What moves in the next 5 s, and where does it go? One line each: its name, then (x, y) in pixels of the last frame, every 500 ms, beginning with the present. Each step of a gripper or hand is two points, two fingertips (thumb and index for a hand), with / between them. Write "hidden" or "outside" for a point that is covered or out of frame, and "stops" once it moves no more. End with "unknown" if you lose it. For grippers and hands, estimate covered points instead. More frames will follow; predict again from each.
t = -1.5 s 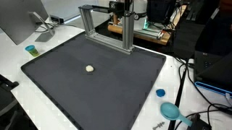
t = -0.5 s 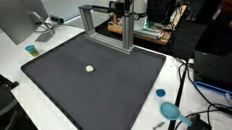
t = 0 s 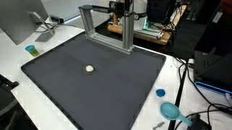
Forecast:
human hand: outside outside outside (220, 29)/(223, 31) (226, 28)/(228, 32) (223, 34)/(226, 37) (220, 34)/(223, 36) (221, 30)/(224, 33) (219, 30)/(222, 33) stops
gripper: outside/(130, 3) outside/(130, 2) outside outside outside outside outside outside outside/(116, 2) outside/(117, 3) outside/(119, 3)

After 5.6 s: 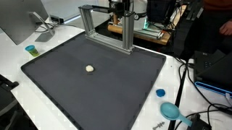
wooden roller with black grip block: (116, 18) (116, 18) (116, 18) (116, 18) (116, 18) (115, 18) (115, 18) (109, 20) (106, 22) (103, 24) (99, 32)
human hand: (220, 32)/(223, 35) (219, 32)/(222, 34) (219, 31)/(222, 34) (219, 31)/(222, 34) (219, 31)/(222, 34) (219, 31)/(222, 34) (220, 31)/(223, 34) (228, 30)/(230, 33) outside outside outside
gripper: (110, 1)/(123, 2) outside/(117, 1) outside/(118, 2) (107, 2)/(119, 4) (109, 2)/(119, 4) (110, 3)/(119, 5) (112, 4)/(118, 5) (106, 4)/(111, 5) (102, 7)/(108, 9) (102, 7)/(108, 8) (97, 10)/(102, 13)

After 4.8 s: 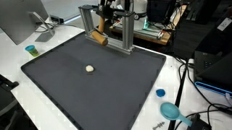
wooden roller with black grip block: (102, 25) (94, 42) (93, 51) (90, 51) (90, 53) (87, 54) (87, 56) (88, 58) (89, 58) (92, 56) (96, 54)
gripper: (102, 8)/(106, 10) (91, 23)/(96, 27) (90, 37)/(95, 40) (86, 36)/(90, 40) (86, 38)/(90, 42) (83, 39)/(87, 42) (82, 43)/(86, 47) (84, 44)/(88, 48) (86, 44)/(90, 48) (89, 44)/(93, 48) (90, 45)/(94, 48)

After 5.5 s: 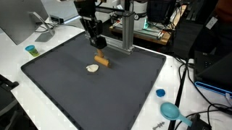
wooden roller with black grip block: (100, 52) (95, 55) (92, 57) (89, 59) (84, 62) (79, 66) (81, 61) (84, 56) (88, 50) (91, 43) (97, 34)
gripper: (94, 39)/(99, 41) (90, 42)/(95, 45) (87, 43)/(90, 47) (83, 46)/(85, 50) (80, 47)/(82, 52) (75, 51)/(76, 56) (70, 50)/(71, 55) (75, 38)/(78, 42) (84, 47)/(87, 51) (86, 44)/(90, 47) (87, 18)/(95, 19)

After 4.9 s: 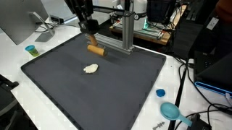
wooden roller with black grip block: (93, 38) (99, 36) (100, 42) (96, 42) (88, 41) (89, 45) (89, 50) (89, 50) (88, 53) (87, 56) (86, 58)
gripper: (84, 22)/(90, 24) (93, 29)/(102, 31) (92, 30)/(102, 32) (87, 30)/(97, 30) (80, 31)/(89, 29) (80, 34)/(90, 32) (84, 40)/(93, 38) (82, 40)/(91, 38) (81, 45)/(89, 43) (80, 50)/(89, 47) (80, 52)/(88, 49)

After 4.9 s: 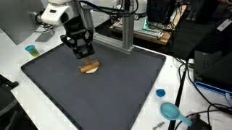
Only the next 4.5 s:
wooden roller with black grip block: (86, 58) (86, 58) (86, 57) (84, 53) (76, 38) (84, 50) (84, 50) (86, 53) (88, 55) (88, 56)
gripper: (80, 52)/(88, 49) (80, 52)/(88, 50) (79, 50)/(87, 49) (77, 45)/(85, 44) (66, 24)/(77, 23) (76, 40)/(85, 39) (76, 40)/(84, 39) (76, 43)/(84, 41) (82, 46)/(89, 44) (82, 47)/(90, 45)

